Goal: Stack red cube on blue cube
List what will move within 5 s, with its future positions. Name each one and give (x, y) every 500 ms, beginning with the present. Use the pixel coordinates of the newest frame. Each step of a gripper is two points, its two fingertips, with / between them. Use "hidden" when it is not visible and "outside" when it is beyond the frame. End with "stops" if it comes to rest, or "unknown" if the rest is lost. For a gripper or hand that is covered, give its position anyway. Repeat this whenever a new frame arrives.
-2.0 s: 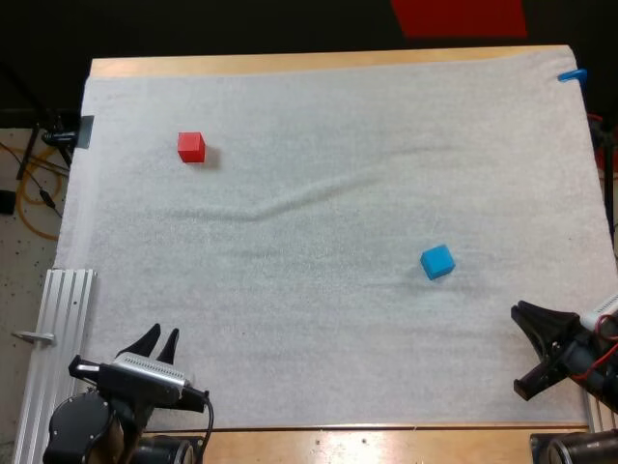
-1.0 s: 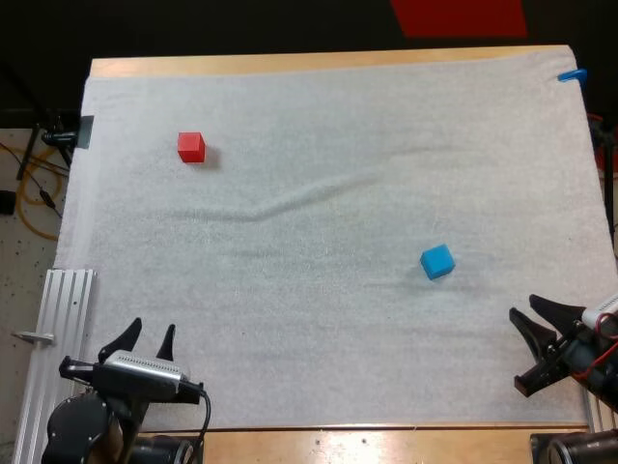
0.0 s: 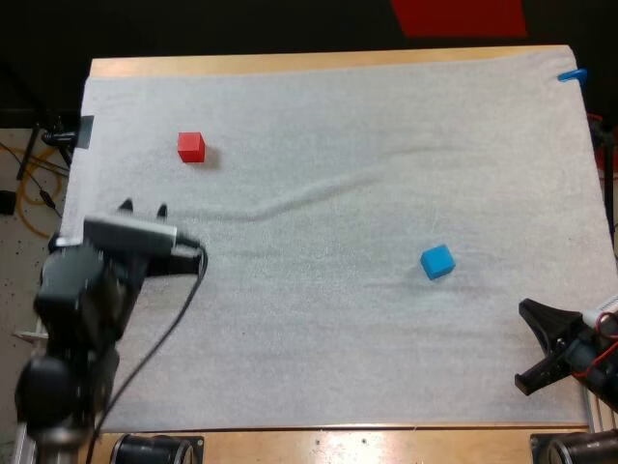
red cube: (191, 147) (191, 147) (191, 147) (191, 147) (191, 147) (191, 147) (191, 147) (191, 146) (191, 151) (190, 162) (189, 169)
robot's left gripper: (132, 203)/(165, 204) (160, 93)/(174, 93) (176, 59)/(178, 59) (198, 91)/(198, 91) (195, 88)/(195, 88) (184, 105)/(184, 105) (182, 107)/(182, 107) (189, 121)/(189, 121) (190, 118)/(190, 118) (184, 137)/(184, 137) (168, 137)/(168, 137)
robot's right gripper: (525, 307)/(525, 307) (525, 307)/(525, 307) (525, 307)/(525, 307) (525, 307)/(525, 307) (531, 304)/(531, 304) (531, 304)/(531, 304) (532, 304)/(532, 304) (532, 304)/(532, 304) (532, 304)/(532, 304) (532, 303)/(532, 303) (534, 290)/(534, 290)

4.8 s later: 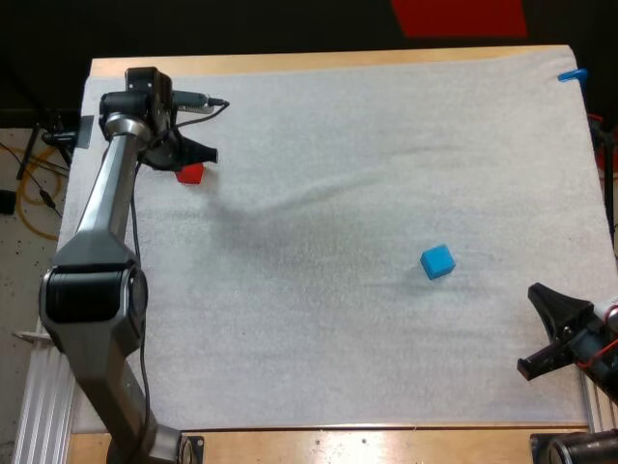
red cube: (189, 169) (189, 170) (197, 171) (254, 184) (327, 205) (336, 211) stops
robot's left gripper: (178, 158)/(178, 158) (159, 148)/(159, 148) (168, 157)/(168, 157) (249, 170)/(249, 170) (336, 195)/(336, 195) (239, 119)/(239, 119) (184, 215)/(184, 215) (170, 287)/(170, 287) (182, 297)/(182, 297) stops
robot's right gripper: (534, 291)/(534, 291) (535, 290)/(535, 290) (535, 290)/(535, 290) (537, 289)/(537, 289) (537, 289)/(537, 289) (545, 285)/(545, 285) (553, 284)/(553, 284) (530, 293)/(530, 293) (501, 245)/(485, 222) (401, 207)/(372, 189) (355, 194)/(325, 178)

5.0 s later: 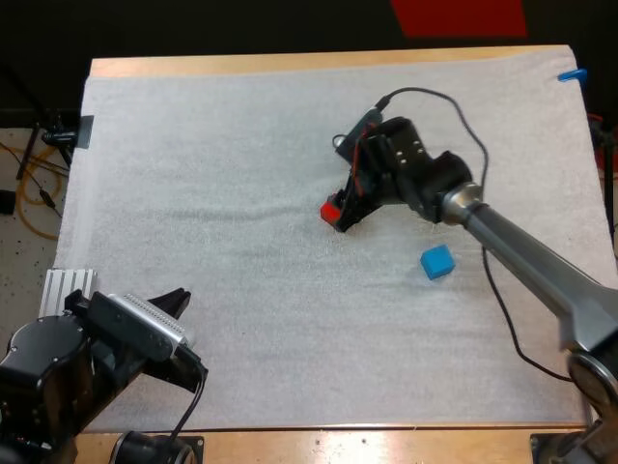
red cube: (336, 211) hidden hidden hidden hidden (404, 175) (440, 225) (443, 247) (441, 250) stops
robot's right gripper: (355, 194)/(325, 178) (343, 207)/(313, 194) (343, 204)/(318, 193) (343, 193)/(318, 182) (357, 164)/(335, 145) (408, 162)/(390, 138) (443, 219)/(426, 195) (446, 244)/(432, 218) (447, 247)/(436, 221) (445, 247)/(434, 221) (447, 253)/(435, 228)

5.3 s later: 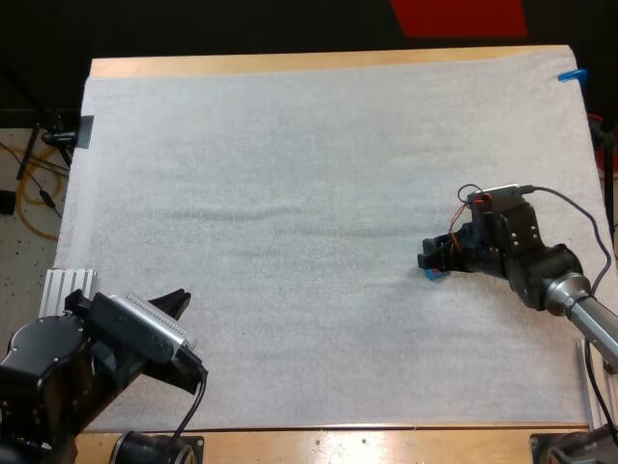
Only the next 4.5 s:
robot's left gripper: (182, 299)/(182, 299) (182, 299)/(182, 299) (182, 299)/(182, 299) (182, 299)/(182, 299) (162, 216)/(162, 216) (106, 232)/(106, 232) (92, 331)/(92, 331) (116, 371)/(116, 371) (148, 345)/(148, 345) (148, 341)/(148, 341)
robot's right gripper: (446, 253)/(435, 227) (444, 251)/(433, 226) (449, 254)/(434, 219) (457, 223)/(444, 188) (531, 190)/(519, 150) (608, 221)/(601, 181) outside (606, 341)/(607, 315) (592, 341)/(593, 312) (582, 351)/(581, 319)

